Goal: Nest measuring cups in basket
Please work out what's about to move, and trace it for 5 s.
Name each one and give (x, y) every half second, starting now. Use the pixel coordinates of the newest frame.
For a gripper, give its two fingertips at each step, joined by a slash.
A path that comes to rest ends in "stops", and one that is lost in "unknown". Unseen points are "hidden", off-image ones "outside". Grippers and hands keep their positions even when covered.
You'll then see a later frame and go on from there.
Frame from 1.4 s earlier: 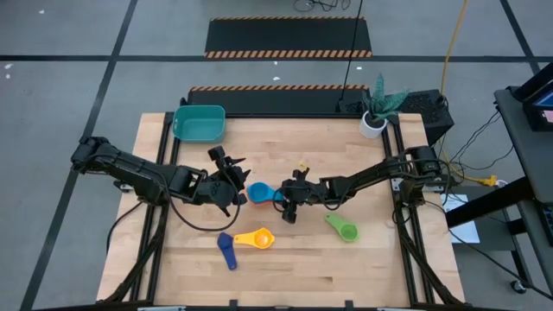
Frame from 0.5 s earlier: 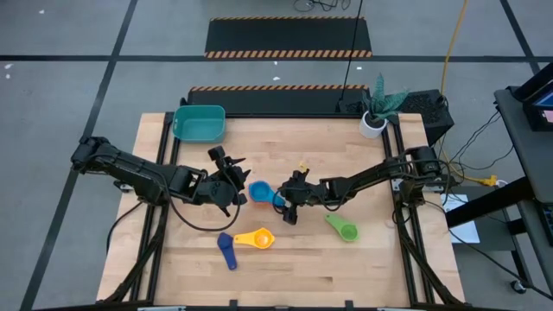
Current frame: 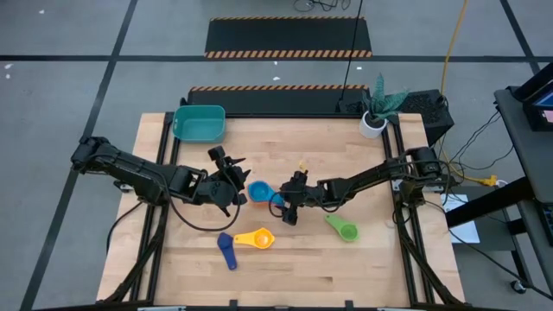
robot's left gripper: (245, 159)/(250, 169) (245, 159)/(250, 169) (245, 159)/(250, 169) (245, 159)/(250, 169) (245, 159)/(250, 169) (250, 166)/(254, 177) (255, 180)/(257, 193) (256, 198)/(258, 211) (256, 218)/(256, 232) (260, 237)/(259, 250) (249, 234)/(250, 246)
robot's right gripper: (276, 206)/(281, 189) (278, 204)/(283, 189) (279, 204)/(284, 188) (280, 199)/(283, 190) (280, 199)/(283, 190) (285, 198)/(288, 187) (301, 196)/(304, 185) (313, 203)/(315, 191) (319, 220)/(322, 209) (319, 235)/(321, 224) (313, 253)/(313, 241)

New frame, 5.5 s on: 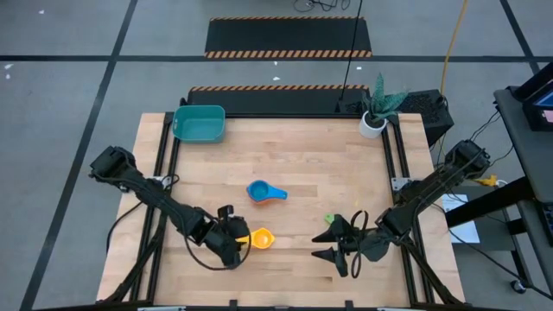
yellow measuring cup: (257, 238) (257, 238) (257, 238) (258, 237) (259, 236) (260, 227) (262, 223) stops
robot's left gripper: (244, 230)/(246, 243) (246, 222)/(250, 241) (246, 222)/(250, 241) (249, 227)/(251, 246) (248, 234)/(249, 243) (251, 241)/(251, 241) (248, 231)/(248, 234) (233, 216)/(235, 219) (236, 207)/(239, 213) (238, 213)/(243, 217) (238, 215)/(242, 218)

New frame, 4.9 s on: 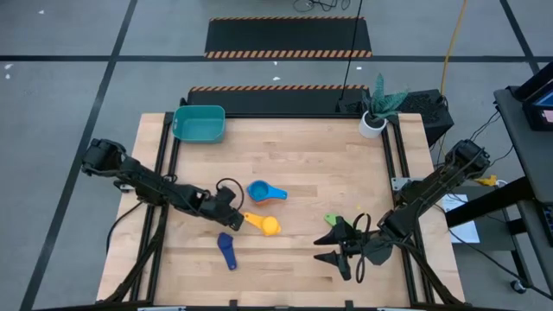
yellow measuring cup: (264, 224) (265, 224) (266, 224) (268, 227) (274, 231) (281, 228) (286, 220) (291, 212) (293, 213) (302, 214) (312, 216)
robot's left gripper: (237, 215)/(241, 217) (241, 218)/(245, 220) (247, 217)/(250, 220) (248, 217)/(249, 218) (260, 222)/(260, 222) (265, 212)/(265, 212) (269, 209)/(269, 209) (274, 203)/(274, 203) (278, 205)/(278, 206) (282, 211)/(281, 216) (282, 203)/(282, 210)
robot's right gripper: (315, 257)/(315, 244) (314, 255)/(314, 243) (314, 256)/(314, 243) (314, 256)/(314, 243) (309, 247)/(310, 235) (298, 231)/(300, 219) (291, 229)/(294, 214) (285, 214)/(288, 200) (286, 207)/(287, 200) (289, 204)/(289, 204) (305, 209)/(305, 209)

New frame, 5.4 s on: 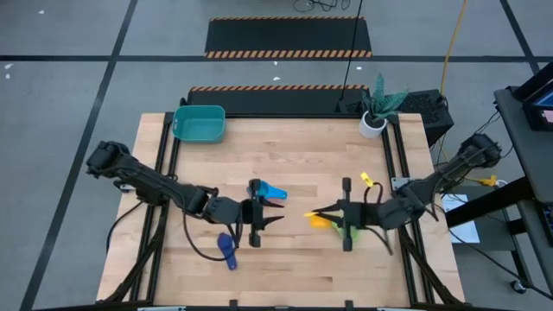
yellow measuring cup: (321, 219) (330, 225) (337, 232) (342, 238) (341, 238) (341, 237) (340, 234) (321, 219) (304, 194) stops
robot's left gripper: (284, 207)/(284, 216) (303, 207)/(305, 227) (330, 218)/(332, 234) (333, 223)/(335, 233) (333, 225)/(334, 233) (333, 226)/(334, 234) (330, 228)/(331, 228) (304, 211)/(304, 211) (282, 187)/(282, 187) (286, 190)/(286, 190) (287, 191)/(287, 191)
robot's right gripper: (314, 212)/(314, 212) (331, 218)/(331, 218) (350, 233)/(350, 233) (350, 233)/(350, 233) (349, 234)/(349, 234) (349, 234)/(349, 233) (348, 234)/(348, 233) (337, 216)/(339, 203) (339, 198)/(346, 184) (333, 202)/(339, 191) (326, 200)/(331, 191)

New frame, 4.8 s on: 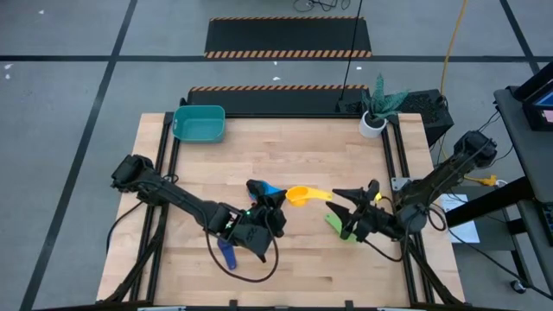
yellow measuring cup: (303, 195) (304, 196) (305, 197) (299, 197) (289, 197) (279, 198) (271, 182) (264, 181) (263, 185) stops
robot's left gripper: (287, 191)/(287, 191) (287, 191)/(287, 191) (287, 192)/(287, 193) (286, 189)/(288, 195) (261, 175)/(265, 184) (242, 180)/(246, 186) (234, 175)/(239, 181) stops
robot's right gripper: (327, 202)/(334, 191) (327, 199)/(330, 193) (327, 200)/(328, 198) (327, 199)/(327, 199) (319, 200)/(319, 200) (302, 196)/(302, 196) (284, 180)/(284, 180) (276, 178)/(276, 178) (276, 182)/(276, 182) stops

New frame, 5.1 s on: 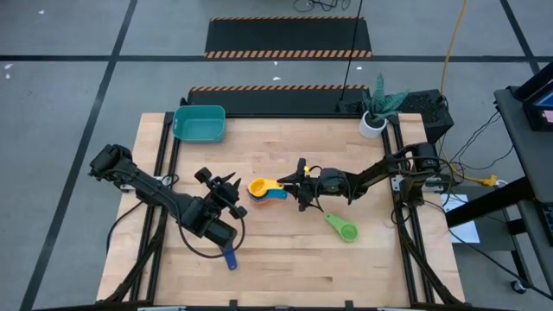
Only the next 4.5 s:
robot's left gripper: (235, 172)/(240, 178) (235, 172)/(240, 178) (235, 172)/(240, 178) (235, 172)/(240, 178) (235, 172)/(240, 178) (238, 175)/(243, 181) (249, 182)/(253, 188) (258, 193)/(261, 199) (261, 205)/(264, 212) (267, 208)/(269, 215)
robot's right gripper: (277, 186)/(277, 182) (278, 190)/(277, 183) (278, 194)/(277, 183) (281, 197)/(278, 185) (282, 196)/(280, 184) (286, 195)/(285, 183) (297, 202)/(298, 189) (312, 213)/(315, 202) (318, 216)/(323, 205) (324, 214)/(331, 205)

